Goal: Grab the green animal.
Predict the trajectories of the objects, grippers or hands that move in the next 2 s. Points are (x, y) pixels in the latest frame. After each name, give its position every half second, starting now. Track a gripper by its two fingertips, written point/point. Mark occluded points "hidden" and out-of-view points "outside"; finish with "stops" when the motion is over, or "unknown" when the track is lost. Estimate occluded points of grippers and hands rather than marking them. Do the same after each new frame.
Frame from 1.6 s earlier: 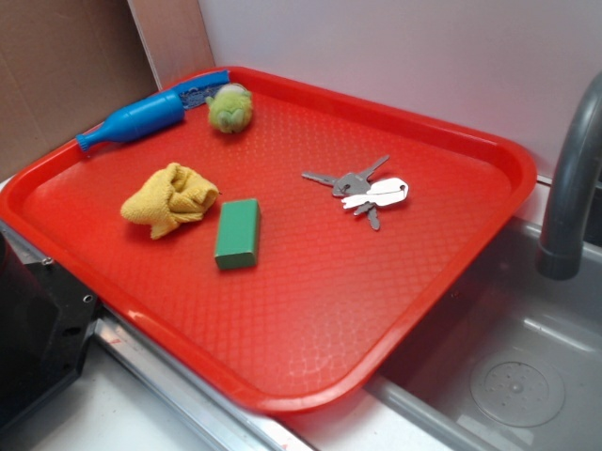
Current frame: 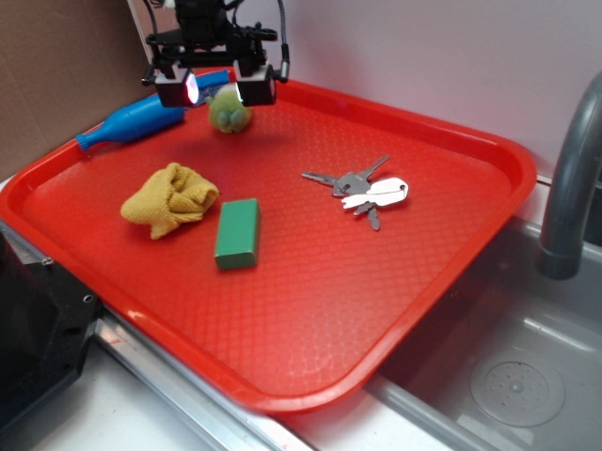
green plush animal: (229, 109) (231, 108) (200, 85) (137, 29) (137, 2)
robot's right gripper: (190, 99)/(253, 96) (203, 113)/(261, 114) (198, 116)/(240, 118) (137, 29)/(176, 36) outside

